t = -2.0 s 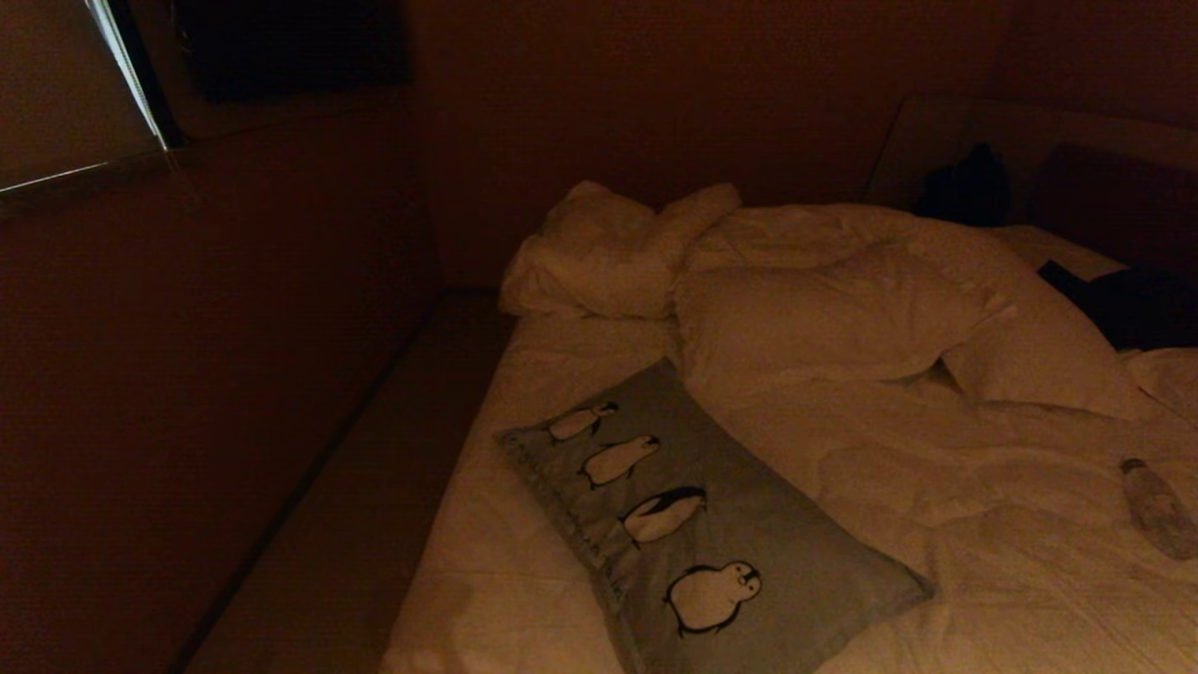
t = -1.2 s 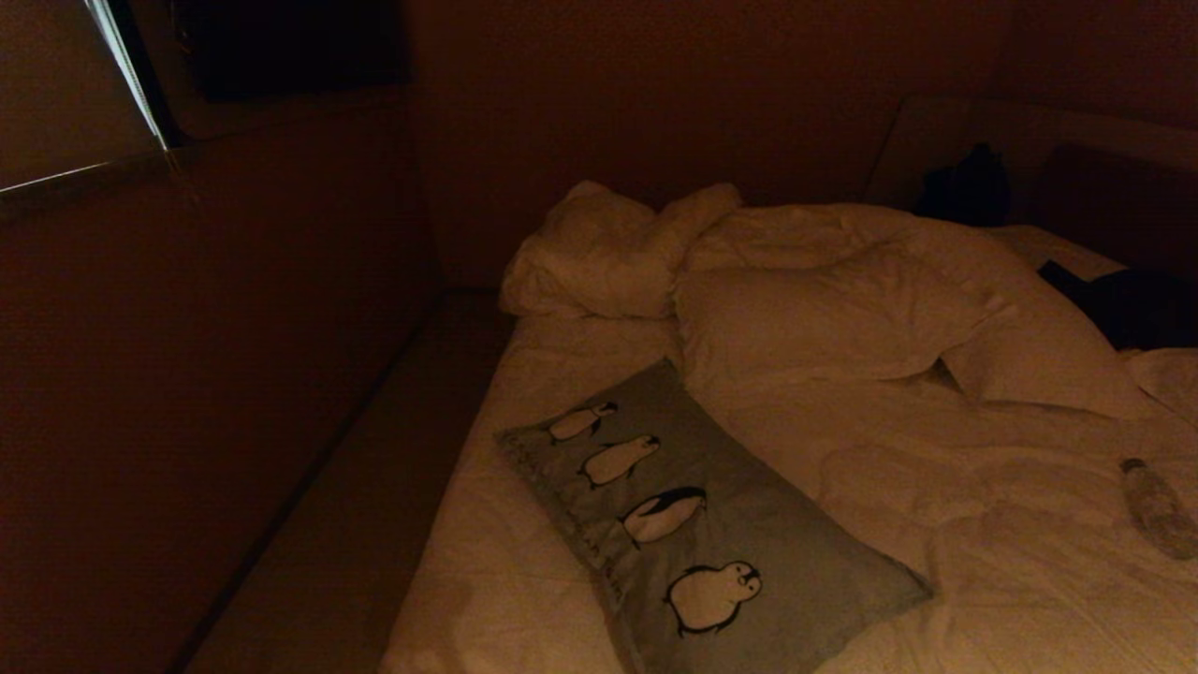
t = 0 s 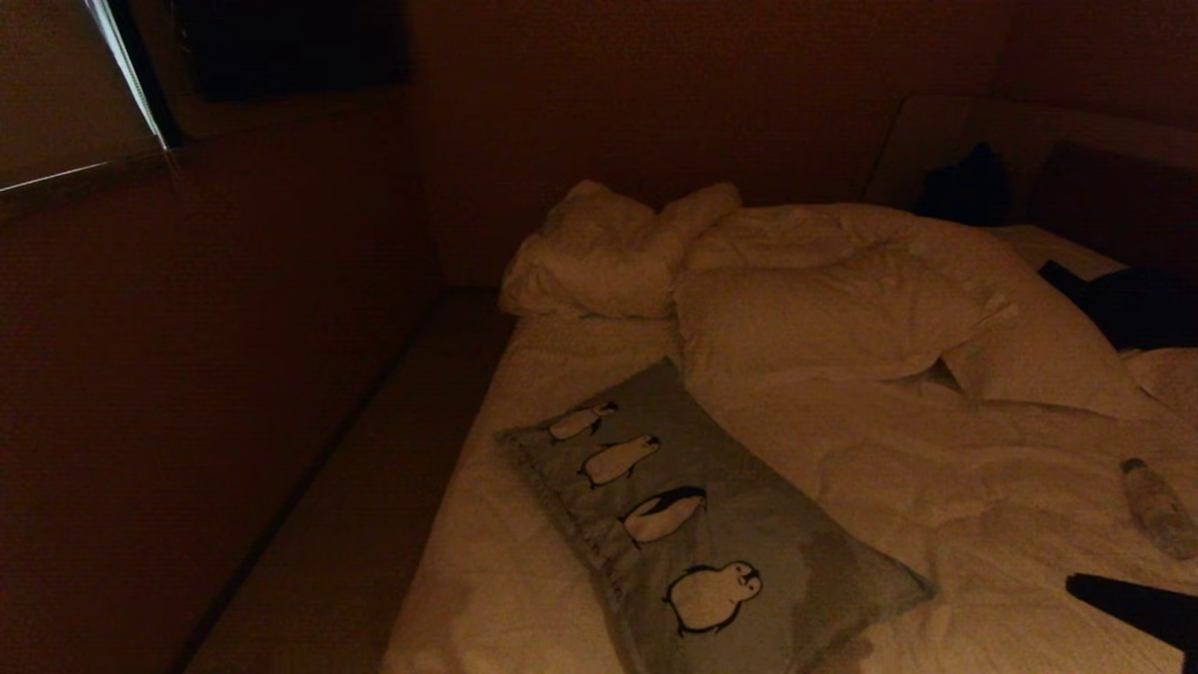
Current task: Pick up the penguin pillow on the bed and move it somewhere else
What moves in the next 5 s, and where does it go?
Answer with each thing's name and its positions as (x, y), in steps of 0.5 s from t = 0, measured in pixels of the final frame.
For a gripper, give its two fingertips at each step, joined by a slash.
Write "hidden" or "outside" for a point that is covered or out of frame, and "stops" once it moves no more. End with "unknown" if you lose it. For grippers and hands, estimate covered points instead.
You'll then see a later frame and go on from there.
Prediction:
penguin pillow: (691, 537) (691, 537) (691, 537) (691, 537) (691, 537) (691, 539) (689, 543) (689, 543) (689, 538) (696, 526) (713, 506)
robot's right gripper: (1011, 595)/(1012, 595) (847, 526)/(847, 526) (729, 487)/(729, 487) (716, 507)/(723, 505) (689, 534)/(737, 519) (669, 553)/(728, 533) (667, 574)/(728, 552) (685, 574)/(712, 563) (697, 567)/(697, 567) (700, 525)/(700, 525) (725, 463)/(725, 463)

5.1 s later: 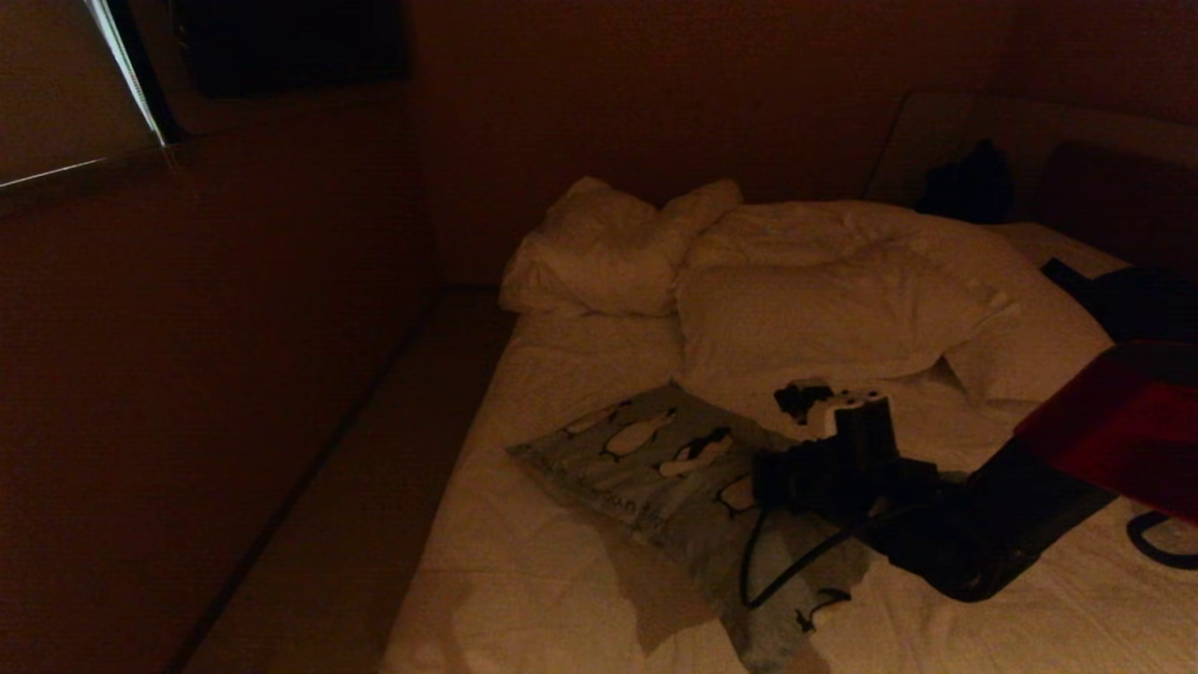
penguin pillow: (715, 504) (811, 455) (897, 378) (981, 337) (1021, 318) (1037, 306) (1059, 302) (1094, 298) (1127, 300) (1159, 311) (1164, 326)
robot's right gripper: (728, 455)/(729, 455) (787, 375)/(787, 375) (887, 295)/(887, 295) (976, 244)/(977, 244) (1025, 227)/(1025, 227) (1070, 214)/(1070, 214) (1100, 209)/(1100, 210) (1147, 206)/(1148, 206) (1196, 214)/outside outside outside

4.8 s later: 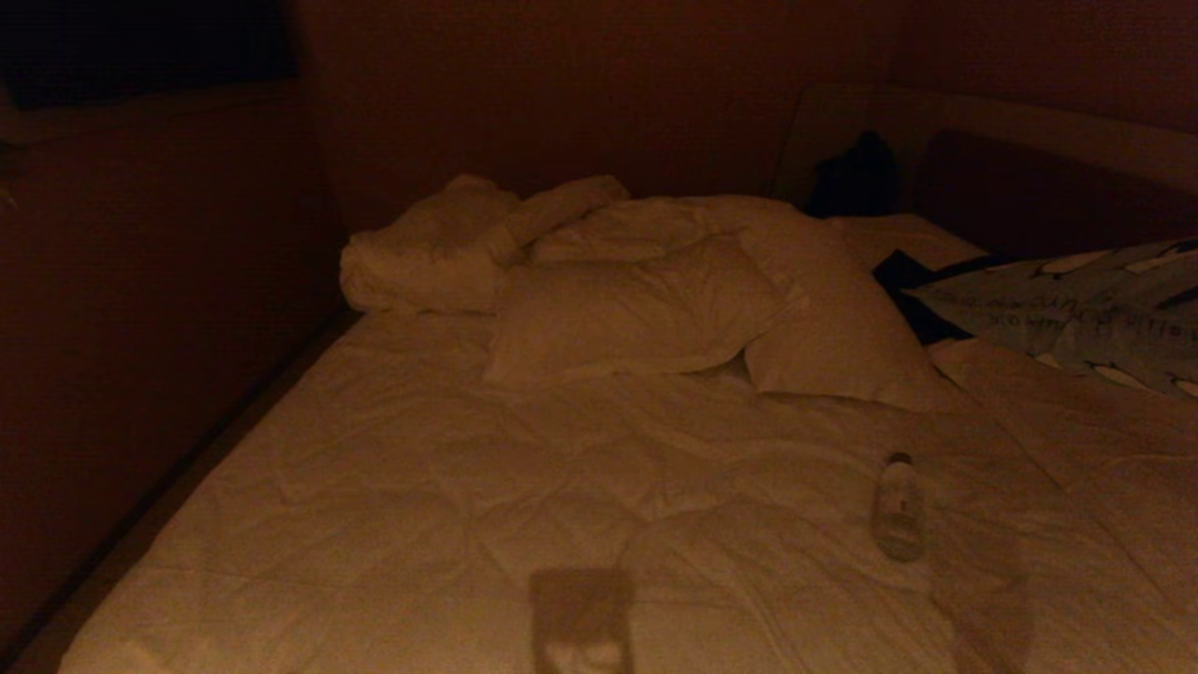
penguin pillow: (1164, 322) (1164, 332) (1166, 343) (1138, 333) (1131, 343) (1137, 384) (1131, 417) (1117, 443) (1108, 459) stops
robot's right gripper: outside outside outside (1171, 254)/(1171, 254) (1137, 263)/(1137, 263) (1127, 317)/(1127, 317) (1110, 362)/(1111, 362) (1103, 422)/(1108, 423) (1110, 410)/(1168, 423) outside (1149, 245)/(1149, 245)

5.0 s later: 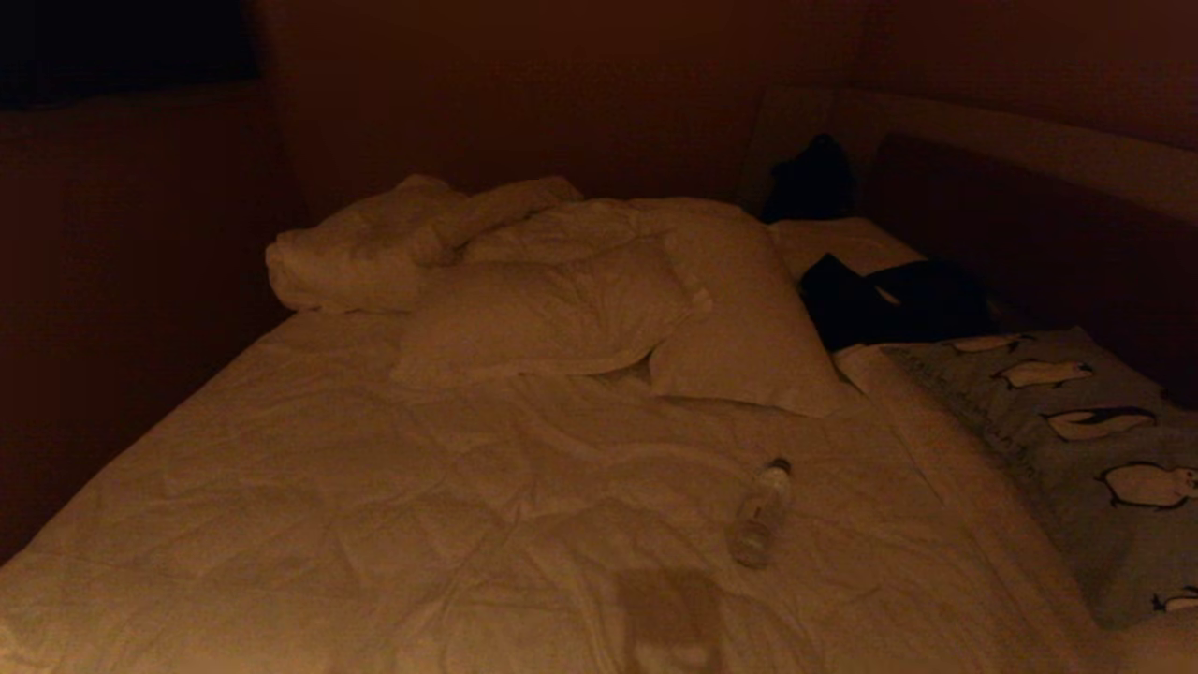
robot's right gripper: (1149, 245)/(1149, 245) (1188, 267)/(1189, 267) outside outside outside outside outside outside stops

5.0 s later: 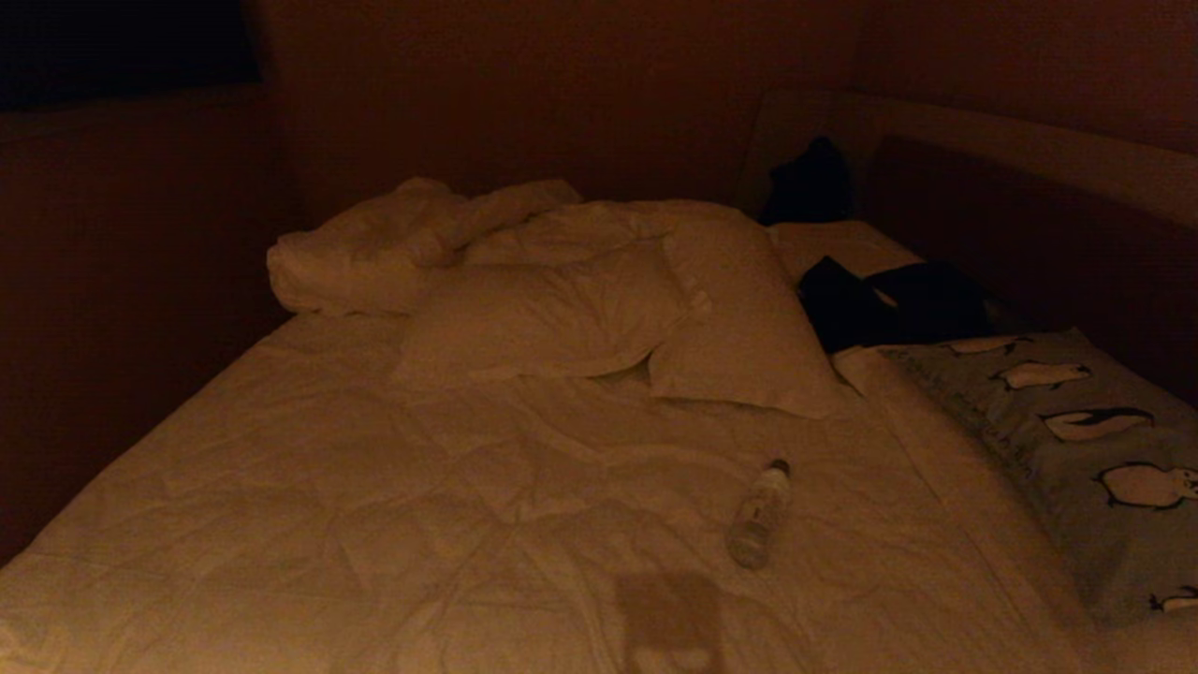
robot's right gripper: outside outside outside outside outside outside outside (1159, 412)/(1159, 412) (1068, 420)/(1068, 420) (1047, 377)/(1088, 383) (1012, 389)/(1091, 404)

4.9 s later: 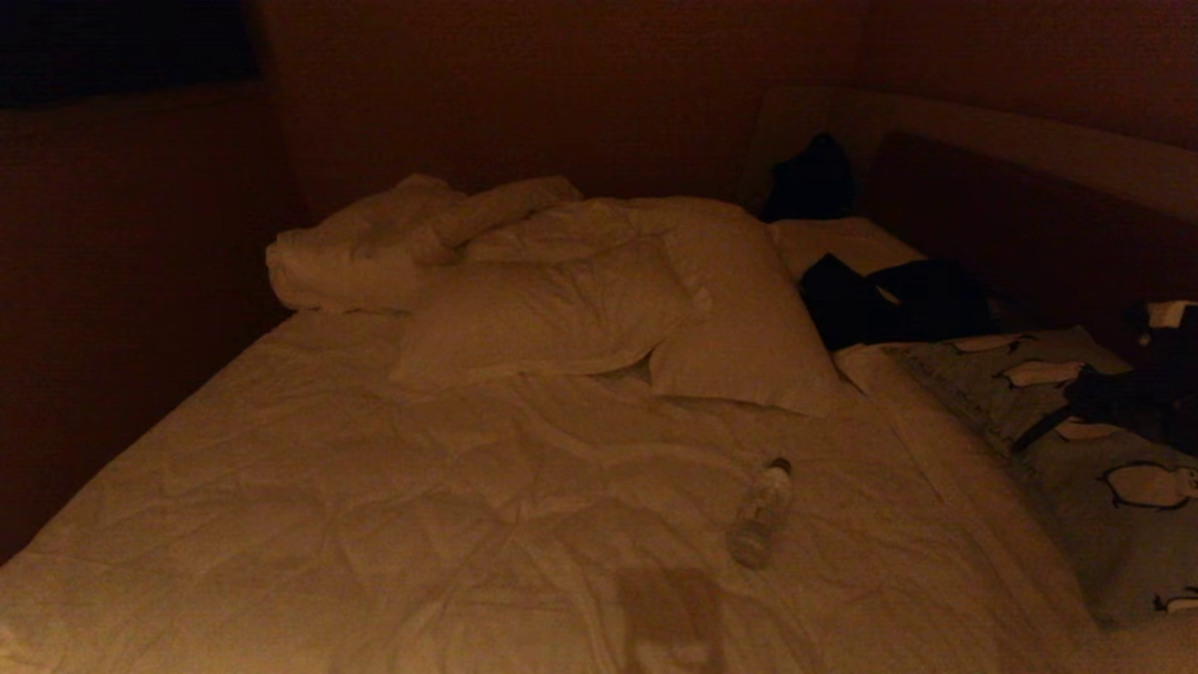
penguin pillow: (1108, 459) (1108, 459) (1108, 459) (1108, 459) (1107, 460) (1105, 462) (1103, 464) (1104, 464) (1107, 463) (1115, 454) (1131, 433)
robot's right gripper: (1015, 388)/(1091, 401) (1014, 400)/(1104, 419) (1034, 414)/(1132, 437) (1049, 432)/(1151, 457) (1033, 453)/(1130, 478) (1010, 471)/(1100, 496) (995, 485)/(1081, 511) (1006, 495)/(1061, 512) (1022, 493)/(1057, 504) (1048, 480)/(1058, 483) (1085, 442)/(1088, 443)

